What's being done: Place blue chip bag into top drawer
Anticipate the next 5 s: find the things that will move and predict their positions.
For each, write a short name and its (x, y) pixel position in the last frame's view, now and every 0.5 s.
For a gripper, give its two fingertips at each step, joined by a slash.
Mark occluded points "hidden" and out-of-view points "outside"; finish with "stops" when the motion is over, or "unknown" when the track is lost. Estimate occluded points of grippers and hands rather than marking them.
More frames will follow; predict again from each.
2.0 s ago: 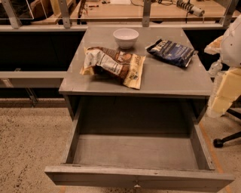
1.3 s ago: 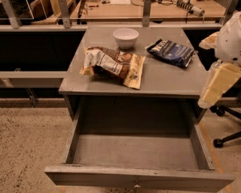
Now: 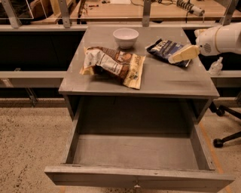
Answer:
robot gripper: (169, 60)/(195, 32) (168, 61)/(193, 34) (165, 62)/(189, 35) (165, 61)/(187, 37) (168, 59)/(185, 42) (172, 58)/(184, 47) (174, 55)/(183, 48) stops

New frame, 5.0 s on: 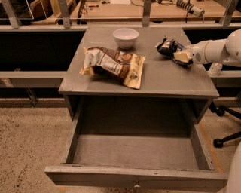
blue chip bag: (175, 52) (175, 52) (175, 52) (170, 42) (166, 37) (168, 36) (169, 49) (170, 71) (175, 86) (172, 114) (165, 136)
robot gripper: (174, 55)/(183, 48) (174, 55)/(183, 48) (174, 55)/(183, 48) (169, 45)/(177, 37) (165, 41)/(173, 30) (167, 39)/(175, 28) (169, 52)/(177, 41) (169, 75)/(178, 64) (173, 89)/(182, 80) (170, 117)/(179, 109) (162, 137)/(171, 130)

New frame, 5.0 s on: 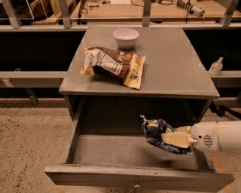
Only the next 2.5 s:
blue chip bag: (165, 136) (155, 139) (146, 143) (145, 145) (144, 147) (144, 148)
robot gripper: (162, 137)/(171, 130) (152, 140)/(161, 133) (144, 144)/(152, 136) (144, 132)/(155, 124) (143, 120)/(157, 111) (143, 112)/(159, 103)

